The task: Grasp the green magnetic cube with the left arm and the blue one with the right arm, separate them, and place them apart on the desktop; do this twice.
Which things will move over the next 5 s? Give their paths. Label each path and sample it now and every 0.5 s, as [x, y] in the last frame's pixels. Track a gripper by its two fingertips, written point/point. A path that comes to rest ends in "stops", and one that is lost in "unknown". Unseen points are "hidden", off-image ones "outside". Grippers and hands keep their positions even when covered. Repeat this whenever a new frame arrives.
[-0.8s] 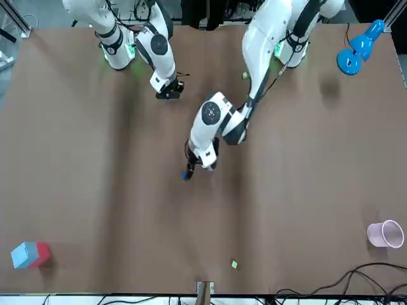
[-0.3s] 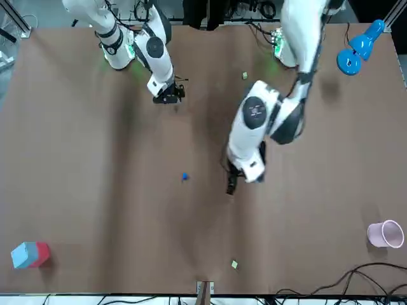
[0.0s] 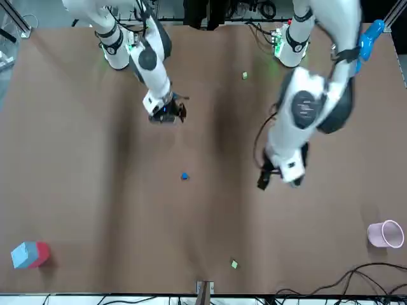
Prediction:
small blue magnetic cube: [185, 176] [185, 176] hidden hidden hidden hidden hidden hidden hidden [165, 232] [165, 232]
left gripper: [183, 121]/[176, 120] [188, 158]/[181, 159] [189, 175]/[181, 175] [188, 175]/[181, 176] [187, 178]/[182, 178] [184, 199]/[178, 199] [182, 217]/[176, 217] [172, 230]/[165, 230] [173, 233]/[165, 232] [135, 216]/[135, 209] [90, 163]/[91, 156]
right gripper: [258, 187]/[264, 190] [305, 163]/[310, 169] [337, 140]/[339, 146] [330, 131]/[332, 136] [327, 124]/[329, 130] [330, 125]/[332, 130] [329, 126]/[331, 132] [330, 128]/[332, 134] stops

